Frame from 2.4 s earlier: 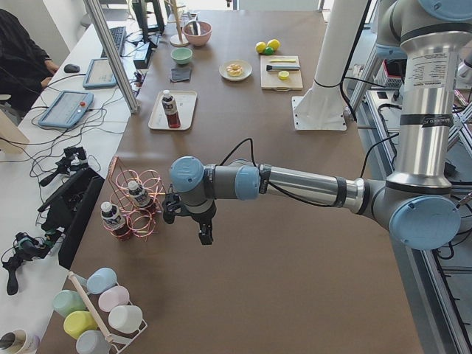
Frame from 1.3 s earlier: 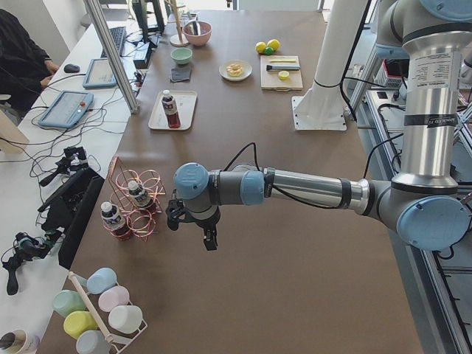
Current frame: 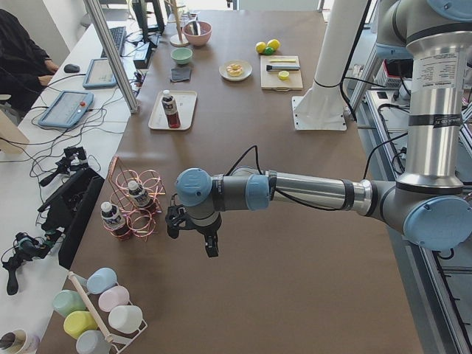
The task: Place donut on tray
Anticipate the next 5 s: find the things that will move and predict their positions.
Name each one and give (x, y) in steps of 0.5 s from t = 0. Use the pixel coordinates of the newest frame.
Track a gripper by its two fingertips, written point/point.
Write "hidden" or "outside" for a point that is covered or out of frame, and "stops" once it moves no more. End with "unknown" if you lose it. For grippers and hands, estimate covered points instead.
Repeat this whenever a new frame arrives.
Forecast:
right gripper: outside outside outside outside outside outside (226, 11)/(227, 10) (224, 24)/(226, 22) (225, 39)/(227, 36) (229, 52)/(230, 49) (232, 58)/(234, 56)

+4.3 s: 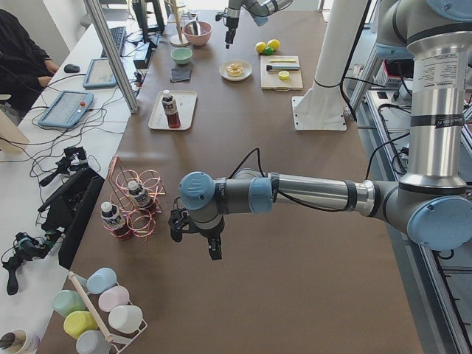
cream plate with donut: (235, 70) (235, 70) (235, 70) (235, 70) (234, 69) (230, 63) (225, 56) (215, 53) (196, 67) (177, 81) (175, 92)
right gripper: (227, 49)/(229, 46) (231, 56)/(232, 53) (233, 59)/(234, 57) (234, 61)/(235, 60) (235, 61)/(236, 60) (233, 55)/(234, 54) (230, 48)/(230, 48) (221, 46)/(222, 46) (205, 59)/(206, 60) (189, 73)/(191, 73) (187, 83)/(189, 84)

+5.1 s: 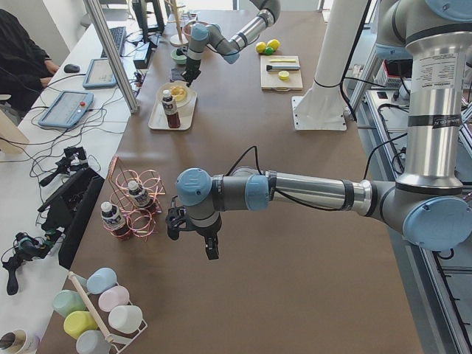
right gripper: (187, 85)/(189, 86) (187, 87)/(189, 88) (186, 88)/(189, 89) (182, 82)/(188, 82) (177, 75)/(188, 75) (182, 62)/(194, 62) (198, 40)/(209, 39) outside outside outside outside

